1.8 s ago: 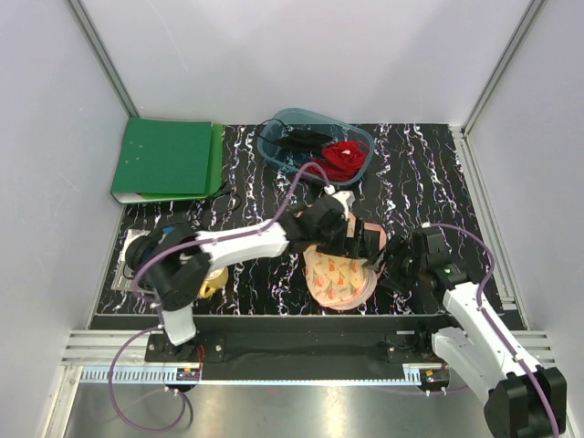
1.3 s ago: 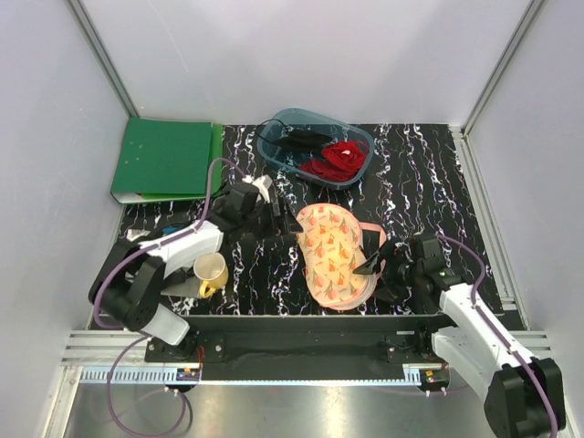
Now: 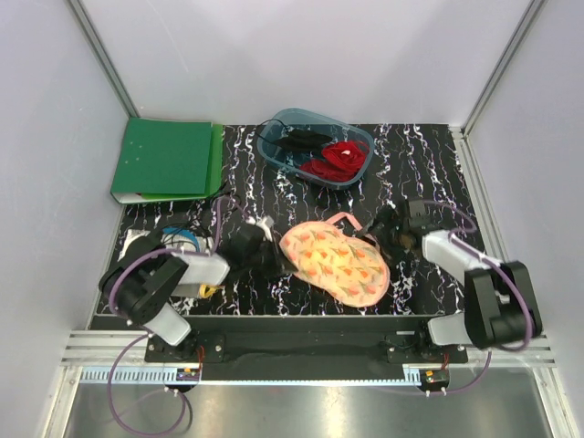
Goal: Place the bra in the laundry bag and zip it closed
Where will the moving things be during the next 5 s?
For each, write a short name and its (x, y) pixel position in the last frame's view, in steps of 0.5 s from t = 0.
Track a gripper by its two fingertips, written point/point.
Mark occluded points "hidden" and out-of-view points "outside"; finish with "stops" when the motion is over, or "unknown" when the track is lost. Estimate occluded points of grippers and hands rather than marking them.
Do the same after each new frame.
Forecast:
peach floral laundry bag: (337, 263) (345, 266) (349, 267) (347, 262) (343, 249) (334, 239) stops
robot's left gripper: (296, 269)/(296, 269) (296, 281)/(312, 276) (276, 255)/(295, 252) (282, 254)/(305, 251) (295, 255)/(299, 254) (274, 263)/(296, 263) (291, 267)/(302, 265) (303, 258)/(303, 258) (306, 256)/(306, 256) (301, 253)/(303, 252) (285, 260)/(294, 261)
robot's right gripper: (358, 234)/(375, 255) (373, 208)/(397, 223) (324, 285)/(348, 292) (326, 311)/(335, 314) (342, 278)/(352, 284) (333, 276)/(351, 284) (322, 285)/(338, 294) (321, 276)/(332, 284) (324, 264)/(333, 274) (321, 261)/(323, 264) (321, 263)/(322, 263)

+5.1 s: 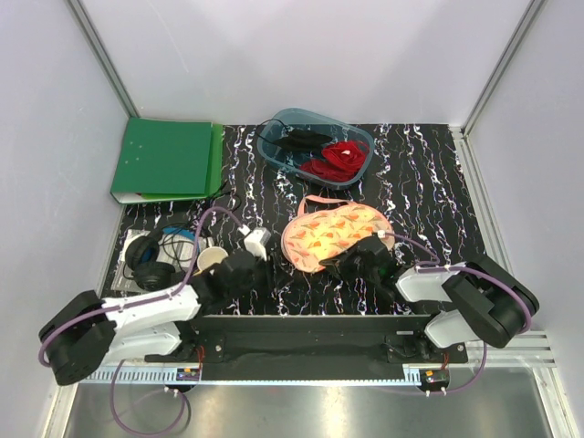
peach floral laundry bag: (335, 235) (336, 232) (336, 231) (337, 231) (341, 233) (347, 233) (353, 228) (358, 231) (352, 234) (328, 239) (304, 244)
robot's left gripper: (285, 275)/(292, 276) (289, 273)/(307, 278) (296, 260)/(308, 262) (301, 256)/(306, 257) (299, 254)/(299, 254) (298, 257)/(298, 257) (324, 271)/(324, 271) (337, 279)/(337, 279) (315, 268)/(315, 268) (299, 271)/(299, 271) (318, 295)/(318, 295)
robot's right gripper: (321, 263)/(321, 263) (318, 255)/(319, 255) (315, 252)/(315, 252) (314, 252)/(314, 252) (320, 257)/(320, 257) (338, 257)/(338, 257) (337, 267)/(350, 283) (344, 269)/(350, 283) (350, 279)/(350, 279) (342, 276)/(342, 276) (335, 283)/(353, 296)

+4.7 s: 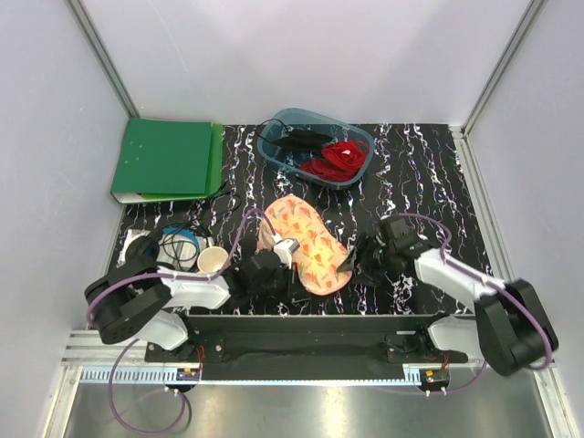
peach floral laundry bag: (304, 245) (304, 243) (299, 245) (299, 247) (313, 248) (313, 253) (320, 256) (318, 261) (306, 258) (311, 255) (313, 256)
robot's left gripper: (309, 295)/(309, 295) (328, 290)/(328, 290) (328, 292)/(328, 292) (333, 289)/(333, 289) (301, 277)/(301, 277) (310, 284)/(310, 284) (322, 282)/(322, 282) (310, 288)/(310, 288) (308, 294)/(308, 294) (318, 290)/(318, 290) (320, 290)/(320, 290)
robot's right gripper: (338, 270)/(352, 280) (339, 286)/(351, 301) (334, 276)/(342, 288) (333, 274)/(341, 286) (352, 269)/(352, 269) (334, 261)/(348, 271) (337, 277)/(352, 292) (336, 283)/(353, 297) (334, 222)/(360, 232) (322, 277)/(342, 292) (314, 268)/(324, 283)

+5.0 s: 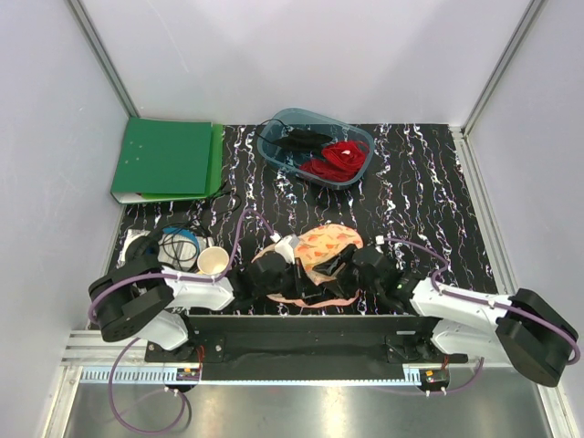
peach floral laundry bag: (313, 256) (322, 255) (323, 244) (322, 234) (327, 233) (327, 235) (321, 243) (293, 239) (277, 246) (279, 246) (286, 246)
robot's left gripper: (320, 290)/(320, 290) (316, 291)/(316, 291) (303, 291)/(303, 291) (322, 285)/(322, 285) (324, 289)/(324, 289) (325, 290)/(325, 290) (294, 293)/(294, 293) (300, 299)/(300, 299) (324, 292)/(324, 292) (325, 292)/(325, 292) (317, 296)/(317, 296)
robot's right gripper: (315, 268)/(324, 283) (326, 275)/(326, 275) (339, 249)/(339, 249) (328, 255)/(349, 261) (331, 276)/(345, 289) (325, 272)/(330, 278) (333, 280)/(333, 280) (317, 256)/(323, 258) (322, 266)/(342, 276) (320, 277)/(328, 283) (326, 276)/(326, 276)

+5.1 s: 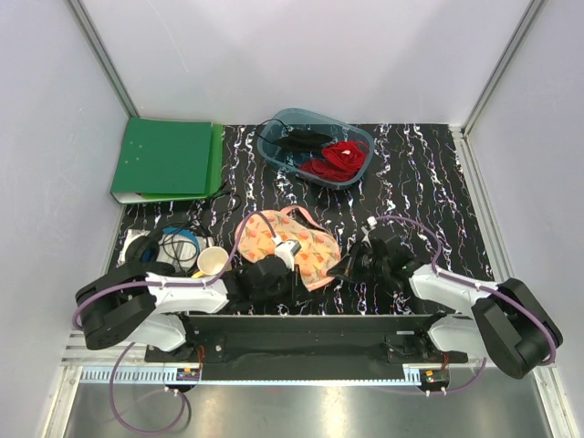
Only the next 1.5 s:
robot's left gripper: (311, 296)/(311, 296) (281, 291)/(297, 297) (263, 283)/(290, 294) (271, 295)/(284, 311)
robot's right gripper: (329, 273)/(329, 273) (330, 263)/(355, 270) (324, 286)/(355, 278) (332, 299)/(353, 294)

